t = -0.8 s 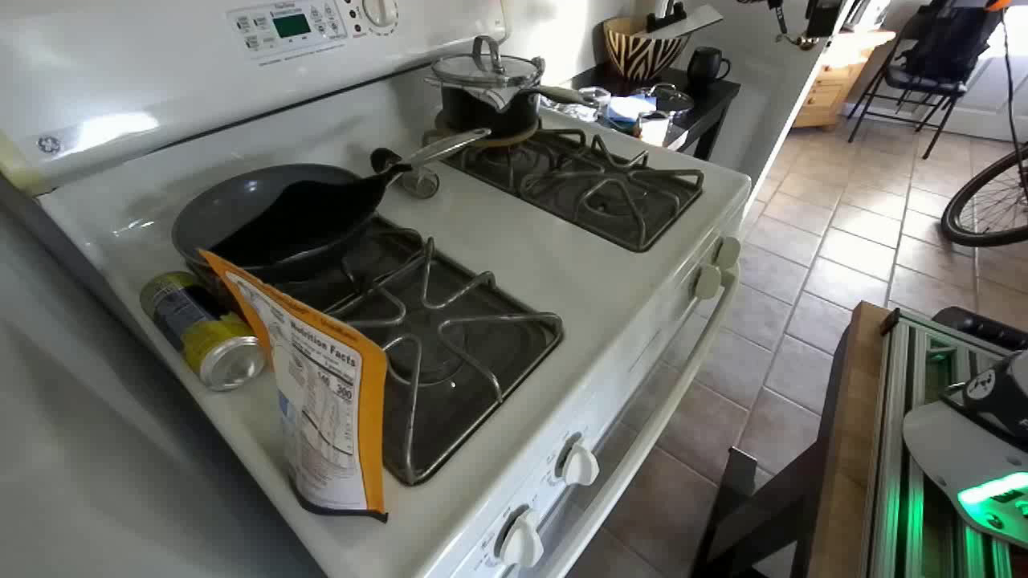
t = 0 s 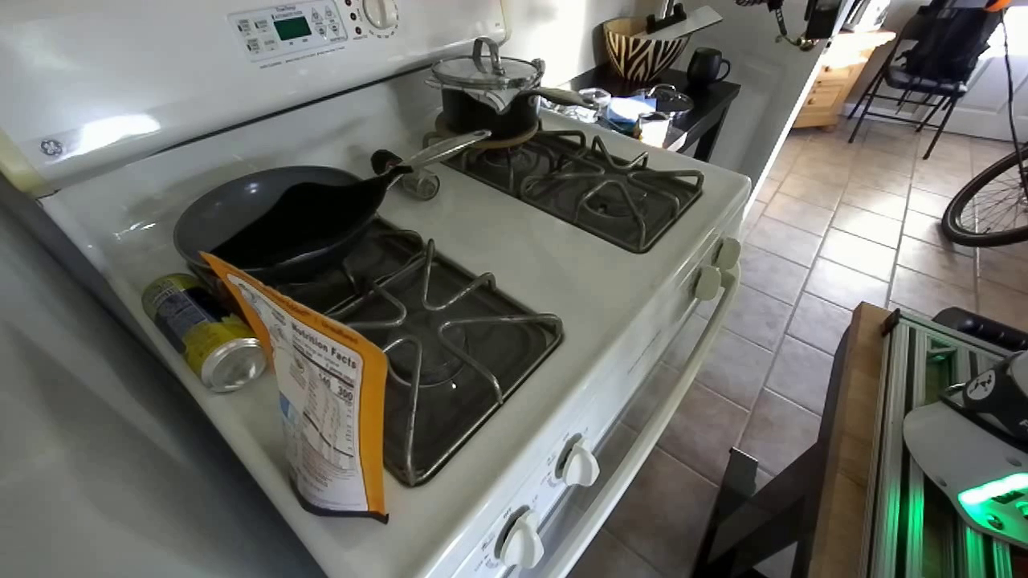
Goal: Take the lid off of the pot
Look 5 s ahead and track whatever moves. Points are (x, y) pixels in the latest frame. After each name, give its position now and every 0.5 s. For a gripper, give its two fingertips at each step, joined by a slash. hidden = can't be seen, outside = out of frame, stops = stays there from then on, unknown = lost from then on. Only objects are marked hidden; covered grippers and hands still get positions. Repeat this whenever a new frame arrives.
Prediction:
gripper: (815, 17)/(818, 36) outside/(787, 14) outside outside outside outside outside outside outside outside (514, 23)/(463, 27)

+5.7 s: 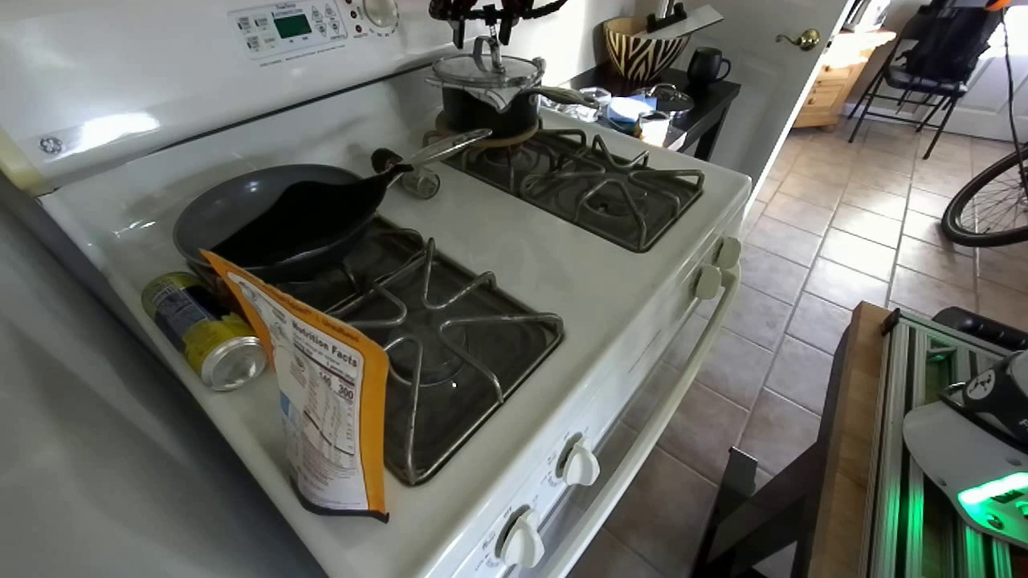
glass pot lid: (485, 71) (485, 71) (485, 71) (476, 69) (450, 66) (423, 62) (393, 87) (360, 125) (327, 164) (290, 189) (286, 204)
gripper: (502, 41)/(460, 46) (493, 53)/(471, 55) (500, 63)/(479, 66) (497, 64)/(490, 65) (498, 41)/(491, 43) (459, 41)/(452, 44) (406, 66)/(401, 69) (411, 69)/(406, 73) (358, 141)/(354, 147) (315, 169)/(312, 176) (313, 183)/(311, 189)

